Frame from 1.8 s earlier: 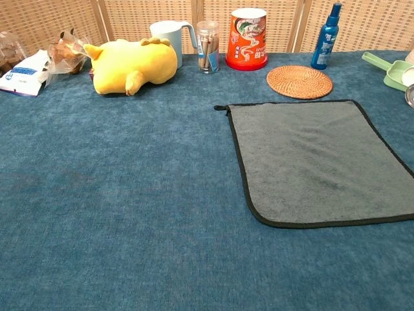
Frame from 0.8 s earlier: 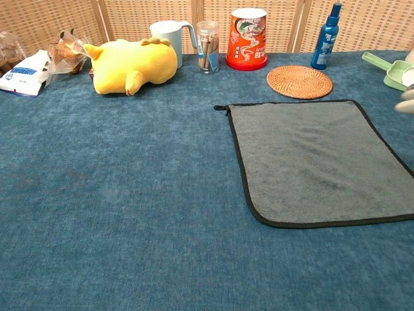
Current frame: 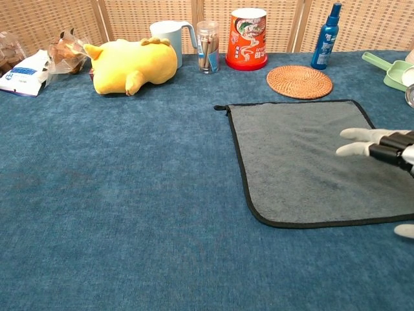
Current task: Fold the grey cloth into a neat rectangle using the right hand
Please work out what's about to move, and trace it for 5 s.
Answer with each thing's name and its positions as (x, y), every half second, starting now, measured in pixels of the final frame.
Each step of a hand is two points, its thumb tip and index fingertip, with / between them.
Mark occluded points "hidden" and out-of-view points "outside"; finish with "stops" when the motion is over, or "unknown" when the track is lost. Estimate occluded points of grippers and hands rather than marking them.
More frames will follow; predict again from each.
right robot hand: (395, 230)/(336, 152) (378, 227)/(325, 154) (373, 223)/(325, 160) (370, 222)/(324, 165) (367, 223)/(323, 170) (364, 223)/(322, 175) (362, 224)/(323, 178) (357, 217)/(331, 185) (354, 211)/(346, 197) (353, 208)/(352, 202) (353, 205)/(351, 201)

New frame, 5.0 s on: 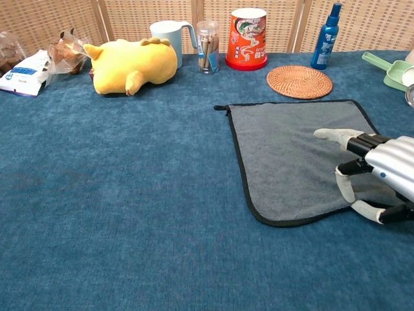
grey and blue cloth: (320, 163) (321, 163) (320, 163) (321, 164) (321, 164) (321, 164) (320, 163) (319, 161) (316, 154) (314, 149) (312, 143)
right robot hand: (353, 205)/(351, 201) (356, 207)/(354, 203) (352, 203)/(318, 157) (353, 210)/(310, 148) (349, 212)/(324, 179) (347, 210)/(338, 200) (347, 206)/(343, 201) (343, 199)/(339, 194) (328, 177)/(324, 172) (319, 157)/(315, 151) (311, 140)/(308, 134)

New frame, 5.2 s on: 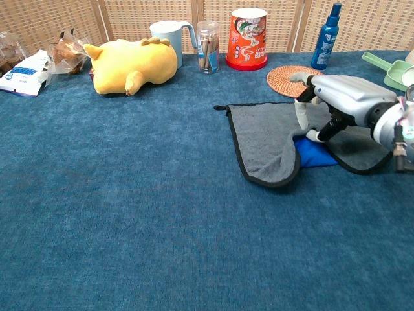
grey and blue cloth: (310, 140) (308, 134) (305, 130) stops
right robot hand: (307, 134)/(304, 128) (296, 127)/(294, 121) (289, 117)/(286, 112) (289, 111)/(287, 107) (288, 111)/(274, 51) (289, 116)/(267, 61) (319, 133)/(289, 82) (354, 134)/(320, 87) (351, 141)/(325, 106) (349, 128)/(342, 117) (342, 127)/(340, 119)

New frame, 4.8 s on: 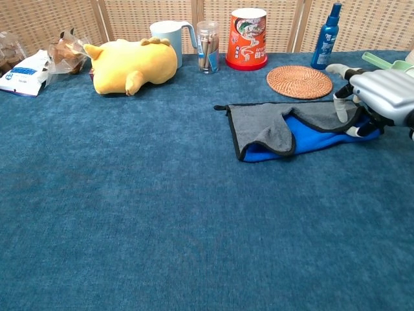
right robot hand: (346, 130)/(343, 122) (336, 122)/(335, 114) (330, 116)/(330, 108) (325, 107)/(327, 100) (323, 100)/(324, 92) (324, 106)/(314, 54) (331, 93)/(326, 42) (331, 88)/(326, 32) (318, 104)/(300, 47) (306, 133)/(279, 72) (294, 158)/(263, 94)

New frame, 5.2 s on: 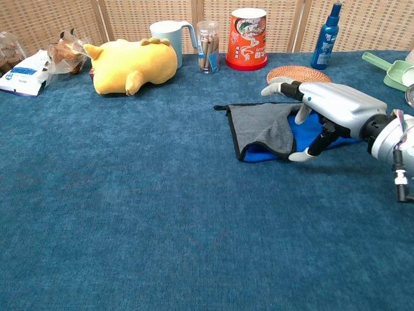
right robot hand: (289, 157)/(261, 94) (274, 161)/(252, 96) (270, 157)/(250, 86) (268, 155)/(249, 92) (268, 147)/(256, 108) (268, 140)/(271, 135) (260, 133)/(264, 130) (253, 119)/(259, 117) (247, 110)/(252, 108) (238, 107)/(242, 105) (230, 109)/(229, 94)

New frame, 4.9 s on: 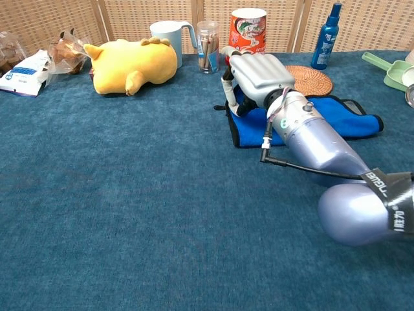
right robot hand: (230, 106)/(234, 104) (226, 118)/(209, 53) (247, 111)/(234, 73) (257, 116)/(250, 93) (254, 99)/(245, 90) (249, 101)/(237, 90) (246, 106)/(234, 95) (244, 112)/(233, 98) (243, 113)/(238, 101) (241, 109)/(240, 100) (244, 104)/(245, 98)

